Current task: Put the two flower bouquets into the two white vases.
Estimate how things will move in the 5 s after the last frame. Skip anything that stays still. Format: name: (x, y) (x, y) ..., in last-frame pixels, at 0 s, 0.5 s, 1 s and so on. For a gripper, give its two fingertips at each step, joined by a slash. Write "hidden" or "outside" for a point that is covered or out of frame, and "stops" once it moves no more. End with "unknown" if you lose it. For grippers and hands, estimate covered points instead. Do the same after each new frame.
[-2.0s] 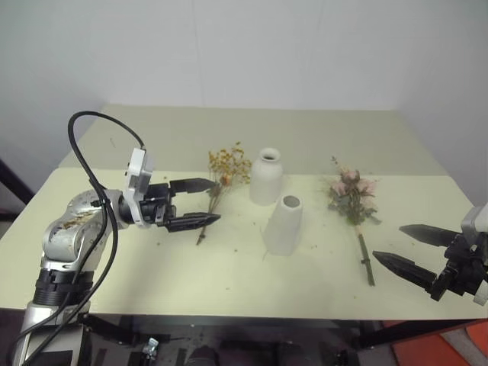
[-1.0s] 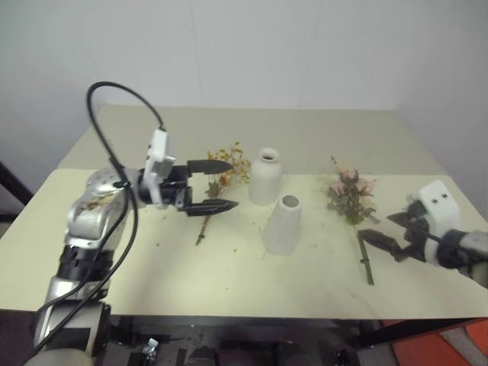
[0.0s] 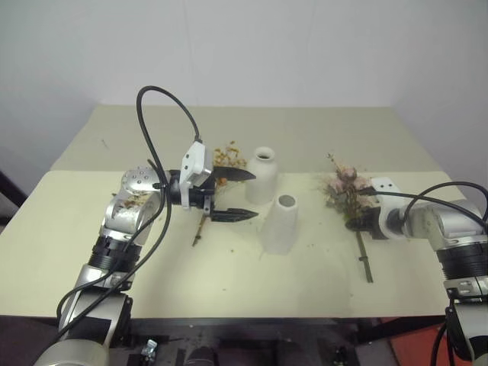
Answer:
pink rose bouquet: (352, 206) (356, 173) (365, 88) (357, 41) (332, 38) (313, 37) (304, 42) (296, 51) (279, 66) (268, 74) (263, 79)
yellow flower bouquet: (217, 184) (217, 184) (215, 184) (212, 184) (209, 184) stops
left gripper: (256, 177)/(258, 214) (254, 179)/(257, 215) (239, 174)/(244, 209) (215, 168)/(225, 199) (204, 167)/(216, 200) (197, 169)/(212, 201) (197, 171)/(211, 202) (198, 171)/(213, 202) (193, 176)/(208, 206) stops
right gripper: (353, 219)/(345, 225) (358, 191)/(353, 197) (354, 131)/(349, 133) (334, 77)/(330, 76) (310, 67)/(306, 66) (292, 65)/(287, 65) (283, 73)/(279, 73) (279, 83)/(275, 82) (266, 98)/(262, 97) (258, 107)/(252, 105) (257, 112)/(246, 115)

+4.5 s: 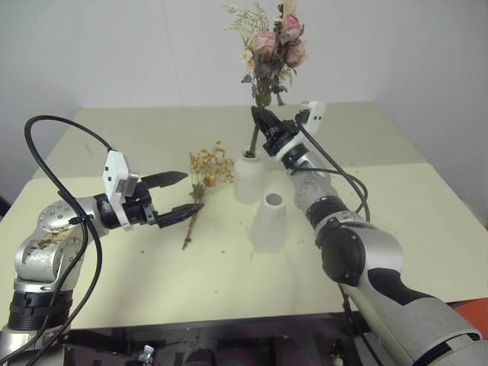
pink rose bouquet: (267, 75) (263, 79) (259, 84) (254, 95) (248, 105) (249, 108) (250, 108) (255, 107) (259, 106) stops
yellow flower bouquet: (206, 185) (206, 185) (206, 185) (206, 185) (207, 185) (210, 184) (210, 184) (215, 184) (217, 183) (206, 167) (172, 91)
left gripper: (188, 175)/(204, 204) (190, 174)/(206, 204) (192, 174)/(207, 204) (193, 174)/(208, 203) (192, 172)/(207, 201) (179, 169)/(202, 193) (187, 176)/(206, 192) (200, 188)/(212, 201) (209, 197)/(217, 205) (200, 185)/(204, 189) (183, 113)/(187, 114)
right gripper: (257, 108)/(252, 106) (257, 112)/(246, 115) (256, 117)/(240, 125) (263, 124)/(244, 138) (288, 122)/(273, 139) (328, 156)/(312, 177) (346, 151)/(325, 177) (341, 143)/(320, 171) (335, 146)/(314, 173) (339, 148)/(317, 174) (347, 158)/(325, 186)

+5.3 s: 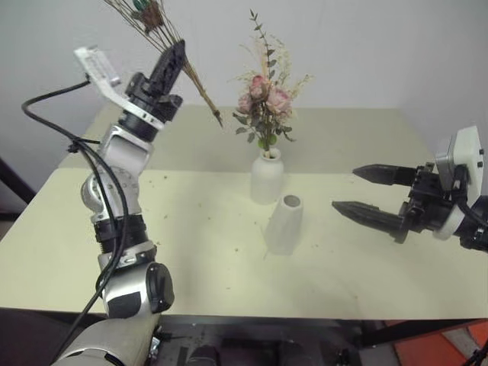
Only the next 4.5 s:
yellow flower bouquet: (155, 19) (232, 52) (273, 73) (289, 90) (301, 116) (306, 137) (314, 146) stops
left gripper: (181, 42)/(185, 40) (253, 92)/(257, 92) (290, 118)/(294, 120) (302, 133)/(305, 136) (307, 156)/(310, 159) (307, 175)/(309, 179) (299, 177)/(298, 201) (271, 172)/(270, 203) (237, 167)/(238, 200) (204, 162)/(207, 197)
right gripper: (352, 172)/(332, 203) (368, 181)/(341, 212) (378, 185)/(347, 214) (381, 183)/(349, 211) (380, 183)/(347, 210) (380, 182)/(347, 210) (380, 182)/(348, 208) (390, 189)/(360, 218) (403, 199)/(375, 230) (416, 208)/(390, 242)

